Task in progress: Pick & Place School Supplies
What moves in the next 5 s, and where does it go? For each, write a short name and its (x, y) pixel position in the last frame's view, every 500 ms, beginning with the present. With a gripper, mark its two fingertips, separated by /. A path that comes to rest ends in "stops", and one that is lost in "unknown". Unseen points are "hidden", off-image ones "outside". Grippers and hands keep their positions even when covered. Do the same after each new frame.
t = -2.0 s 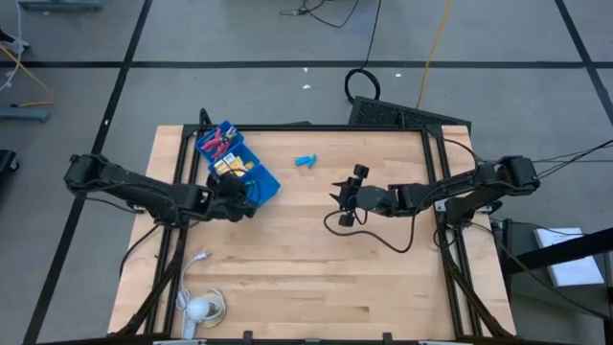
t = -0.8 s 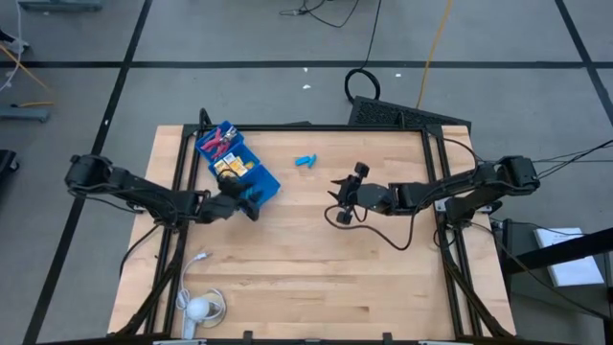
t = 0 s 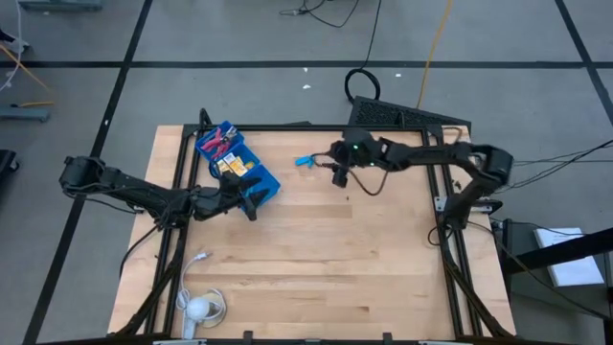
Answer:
light blue eraser: (312, 161) (312, 161) (312, 161) (312, 161) (315, 160) (311, 195) (309, 215) (308, 218) (308, 218) (283, 198) (267, 185)
robot's left gripper: (263, 179)/(270, 189) (263, 179)/(270, 189) (263, 180)/(271, 191) (263, 180)/(271, 191) (263, 180)/(271, 191) (267, 186)/(273, 198) (298, 208)/(301, 226) (307, 208)/(310, 225) (308, 213)/(310, 220) (299, 201)/(300, 203) (256, 181)/(257, 182)
robot's right gripper: (324, 164)/(326, 155) (310, 159)/(310, 150) (313, 161)/(313, 153) (315, 166)/(314, 158) (318, 162)/(318, 159) (314, 192)/(314, 190) (311, 217)/(311, 215) (310, 219)/(309, 217) (310, 220)/(309, 218) (309, 217)/(309, 212) (310, 218)/(310, 213)

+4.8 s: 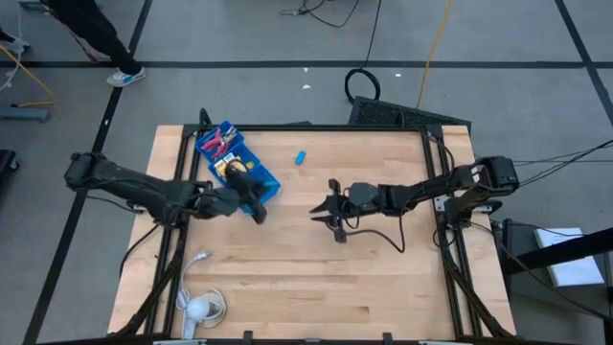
light blue eraser: (267, 185) hidden hidden hidden hidden hidden hidden hidden hidden (251, 189) (251, 189)
robot's left gripper: (272, 184)/(273, 186) (247, 186)/(249, 187) (250, 187)/(252, 188) (250, 186)/(257, 190) (267, 181)/(277, 188) (276, 169)/(284, 179) (275, 166)/(283, 176) (276, 169)/(284, 179) (277, 165)/(286, 175) (293, 151)/(301, 158) (297, 151)/(306, 158)
robot's right gripper: (310, 218)/(310, 213) (310, 215)/(310, 209) (310, 215)/(310, 210) (310, 215)/(310, 210) (310, 214)/(310, 209) (317, 188)/(319, 181) (296, 159)/(301, 148) (299, 159)/(301, 149) (316, 162)/(316, 154) (325, 165)/(325, 155) (348, 183)/(348, 170)

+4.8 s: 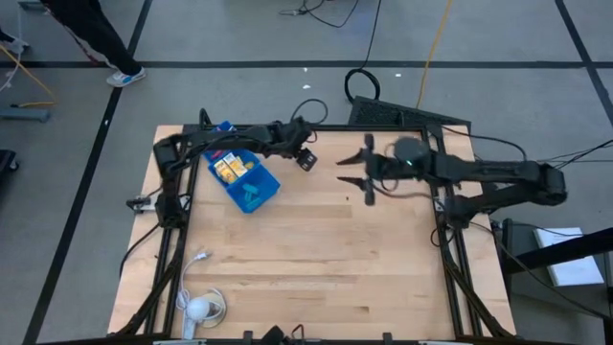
light blue eraser: hidden hidden hidden (306, 156) (306, 157) (306, 157) (306, 157) (304, 158) (289, 174) (263, 184) hidden
robot's left gripper: (297, 146)/(306, 154) (293, 153)/(302, 160) (295, 158)/(300, 162) (294, 159)/(295, 159) (299, 146)/(303, 154) (304, 150)/(306, 160) (304, 154)/(306, 164) (302, 157)/(302, 158) (289, 174)/(290, 176) (257, 185)/(259, 186) (256, 188)/(263, 193)
robot's right gripper: (336, 175)/(336, 163) (352, 188)/(352, 176) stops

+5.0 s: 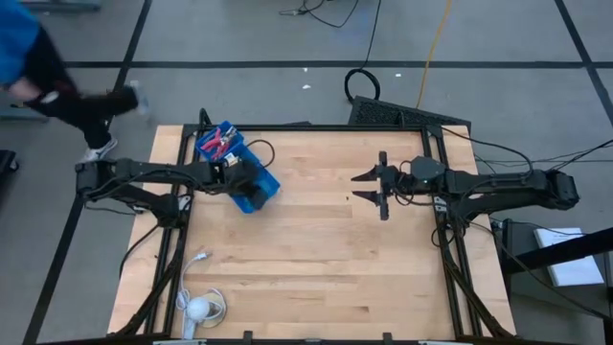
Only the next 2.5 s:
robot's left gripper: (256, 188)/(263, 193) (241, 183)/(246, 195) (231, 187)/(237, 198) (228, 197)/(233, 209) (223, 196)/(226, 207) (238, 211)/(238, 224)
robot's right gripper: (352, 190)/(352, 179) (386, 191)/(386, 181) (390, 197)/(390, 187) stops

